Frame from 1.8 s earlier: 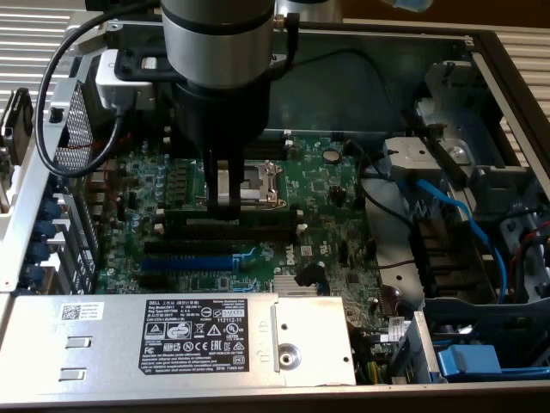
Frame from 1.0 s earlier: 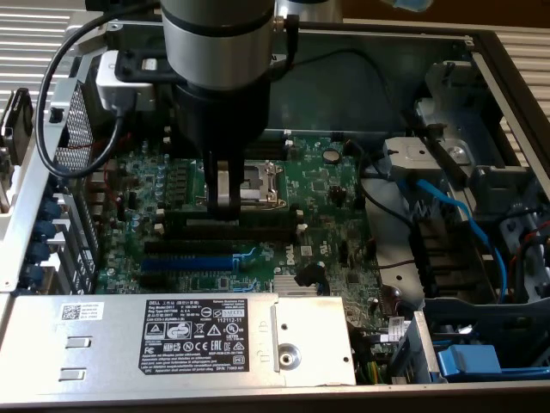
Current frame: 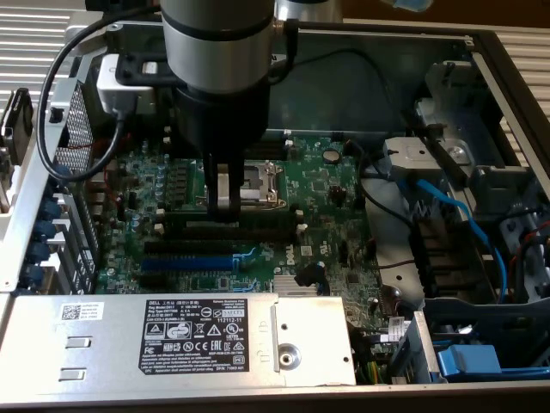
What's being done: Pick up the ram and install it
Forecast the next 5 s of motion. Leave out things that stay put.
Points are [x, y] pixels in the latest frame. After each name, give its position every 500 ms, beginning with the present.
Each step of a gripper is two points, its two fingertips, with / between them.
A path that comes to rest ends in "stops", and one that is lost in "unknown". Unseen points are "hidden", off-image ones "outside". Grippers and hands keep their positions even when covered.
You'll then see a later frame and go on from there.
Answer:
gripper: [228, 217]/[228, 218] [228, 217]/[228, 219] [228, 218]/[228, 219] [228, 218]/[228, 219] [228, 218]/[228, 219] [228, 215]/[228, 222] [228, 210]/[228, 227] [228, 205]/[228, 223] [228, 201]/[228, 218] stops

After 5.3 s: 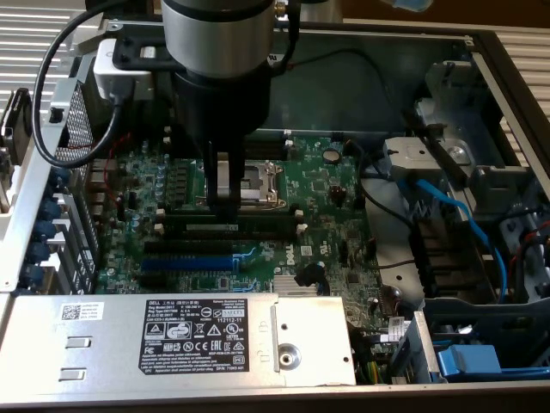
gripper: [228, 201]/[228, 217] [228, 208]/[228, 210] [228, 209]/[228, 209] [229, 209]/[229, 209] [232, 209]/[232, 209] [232, 209]/[232, 209] [233, 210]/[233, 210] stops

